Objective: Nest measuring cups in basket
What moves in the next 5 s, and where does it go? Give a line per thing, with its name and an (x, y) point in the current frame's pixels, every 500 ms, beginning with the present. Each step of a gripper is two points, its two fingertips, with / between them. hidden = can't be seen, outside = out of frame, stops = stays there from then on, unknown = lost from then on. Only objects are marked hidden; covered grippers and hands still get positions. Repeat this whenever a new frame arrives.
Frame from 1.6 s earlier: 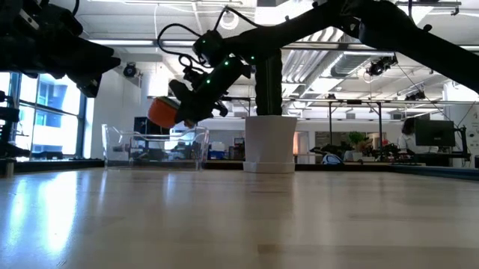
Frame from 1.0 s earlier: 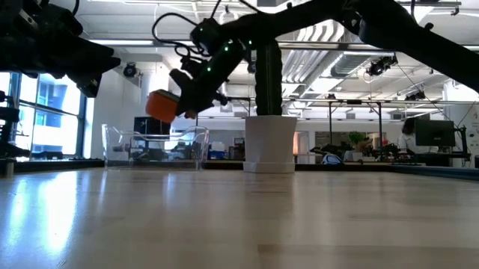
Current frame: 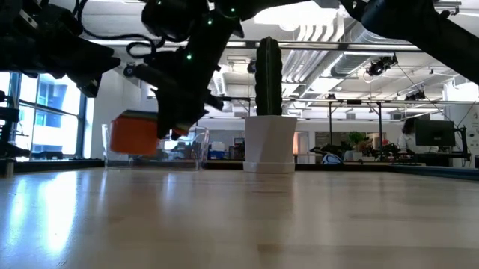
stack of colorful measuring cups: (142, 132) (141, 141) (140, 149) (141, 152) stops
robot's right gripper: (163, 136)/(172, 137) (160, 155)/(171, 155) (161, 156)/(172, 156) (159, 155)/(173, 157) (155, 154)/(175, 156) (149, 140)/(169, 145) (165, 97)/(182, 104) (200, 57)/(214, 65) (244, 28)/(254, 33) (309, 36)/(317, 47) (360, 60)/(361, 76)

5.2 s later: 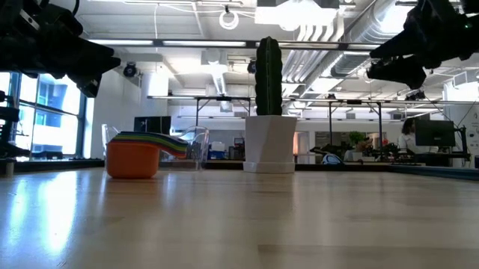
robot's left gripper: (120, 62)/(114, 55) (120, 62)/(114, 55) (120, 62)/(114, 55) (120, 62)/(114, 55) (120, 62)/(114, 55) (120, 62)/(114, 54) (121, 63)/(116, 55) (121, 41)/(116, 32) (139, 28)/(135, 23) (167, 48)/(162, 46) (187, 85)/(179, 83)
robot's right gripper: (369, 56)/(366, 75) (376, 58)/(368, 80) (379, 57)/(366, 79) stops

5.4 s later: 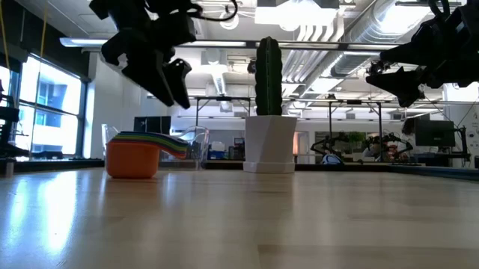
stack of colorful measuring cups: (141, 153) (141, 153) (141, 153) (141, 153) (141, 153) (139, 153) (136, 153) (135, 148) (132, 146) (128, 130) (145, 109)
robot's left gripper: (189, 106)/(174, 104) (183, 130)/(164, 129) (180, 137)/(157, 137) (181, 145)/(158, 147) (180, 154)/(158, 158) (176, 155)/(165, 157) (176, 154)/(166, 156) (175, 150)/(165, 151) (173, 147)/(163, 149) (164, 137)/(154, 137) (177, 112)/(170, 112)

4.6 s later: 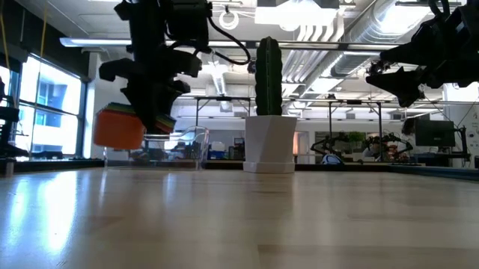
stack of colorful measuring cups: (127, 126) (149, 105) (158, 108) (156, 130) (157, 150) (159, 152) stops
robot's left gripper: (164, 132)/(155, 132) (179, 109)/(173, 109) (185, 103)/(182, 105) (179, 129)/(178, 130) (182, 145)/(180, 146) (182, 145)/(181, 145) (185, 141)/(183, 141) (185, 93)/(183, 89) (171, 67)/(167, 60) (136, 65)/(127, 57) (130, 75)/(118, 68)

